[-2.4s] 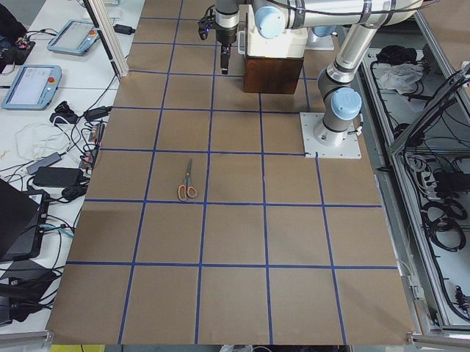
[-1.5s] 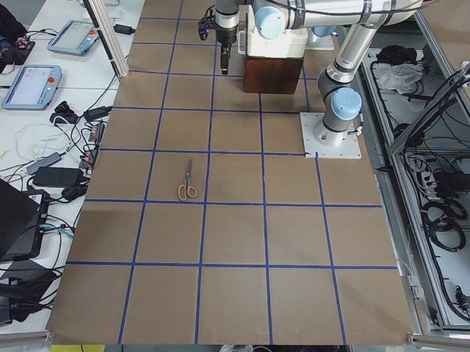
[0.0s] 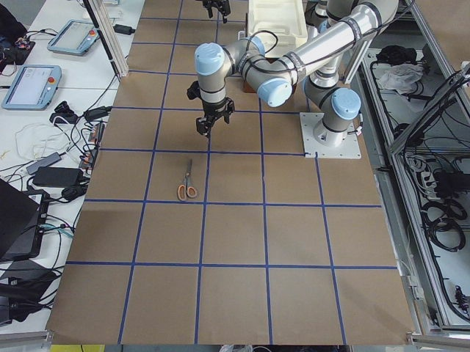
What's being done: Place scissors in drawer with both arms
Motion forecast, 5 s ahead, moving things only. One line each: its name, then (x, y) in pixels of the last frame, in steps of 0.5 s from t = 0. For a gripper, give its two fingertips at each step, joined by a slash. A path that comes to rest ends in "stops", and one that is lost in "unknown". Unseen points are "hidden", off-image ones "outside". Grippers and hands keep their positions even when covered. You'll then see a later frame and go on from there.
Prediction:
orange-handled scissors: (187, 183) (187, 183) (187, 183) (187, 183) (187, 183) (187, 183) (187, 183) (185, 178) (182, 172) (184, 160) (189, 145)
robot's left gripper: (210, 136)/(227, 122) (192, 156)/(214, 149) (183, 170)/(205, 167) (179, 175)/(200, 175) (176, 178)/(197, 179) (177, 180)/(198, 181) (179, 182)/(195, 182) (182, 182)/(190, 182) (179, 174)/(187, 175) (181, 158)/(188, 159) (187, 140)/(194, 141)
robot's right gripper: (224, 24)/(211, 19) (230, 37)/(215, 34) (233, 38)/(216, 41) (238, 40)/(221, 44) (240, 41)/(224, 46) (240, 43)/(224, 48) (241, 44)/(226, 50) (241, 46)/(226, 51) (240, 47)/(225, 52) (239, 47)/(223, 51) (235, 46)/(219, 51)

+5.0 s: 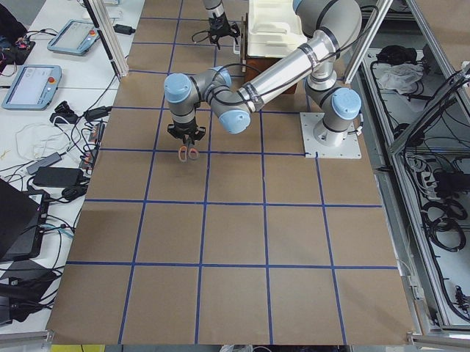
orange-handled scissors: (189, 145) (190, 142) (191, 138) (192, 137) (192, 137) (192, 137) (192, 137) (192, 137) (192, 136) (192, 131) (191, 125)
wooden drawer with white handle: (256, 47) (252, 47) (247, 47) (243, 47) (239, 47) (235, 47) (232, 47) (230, 47) stops
robot's right gripper: (235, 46)/(219, 51) (229, 46)/(213, 50) (227, 46)/(211, 50) (222, 48)/(206, 51) (219, 46)/(202, 49) (214, 45)/(197, 47) (210, 45)/(193, 48) (207, 45)/(191, 47) (204, 45)/(188, 46) (204, 45)/(187, 46) (208, 43)/(192, 45)

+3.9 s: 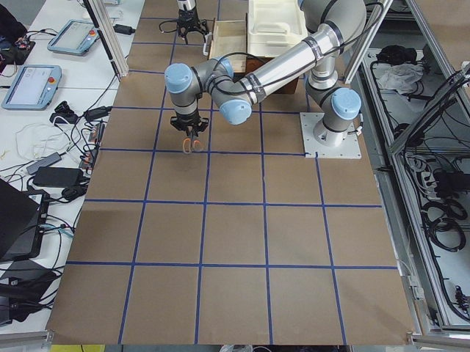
orange-handled scissors: (192, 137) (192, 132) (191, 127) (191, 121) (191, 120) (191, 119) (192, 119) (193, 105) (200, 84) (209, 62) (217, 45)
robot's left gripper: (190, 135)/(197, 135) (190, 135)/(197, 136) (189, 134)/(197, 135) (188, 121)/(196, 121) (188, 119)/(196, 119) (188, 119)/(196, 119) (189, 119)/(196, 119) (189, 108)/(197, 108) (195, 78)/(202, 78) (206, 54)/(213, 55) (217, 44)/(223, 45)
robot's right gripper: (205, 45)/(188, 46) (204, 45)/(187, 47) (207, 43)/(191, 45) (210, 44)/(194, 47) (209, 45)/(193, 48) (210, 36)/(194, 39) (208, 5)/(190, 3) outside outside outside outside

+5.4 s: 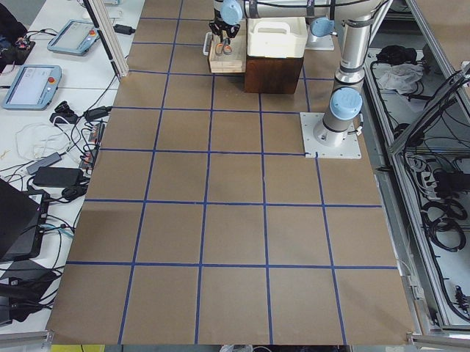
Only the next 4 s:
orange-handled scissors: (224, 43) (226, 45) (227, 50) (227, 54) stops
robot's left gripper: (223, 44)/(229, 45) (226, 47)/(232, 48) (225, 48)/(231, 49) (220, 44)/(235, 47) (212, 34)/(229, 33) (205, 39)/(218, 29) (209, 55)/(214, 41) (213, 70)/(215, 55) (217, 72)/(219, 57)

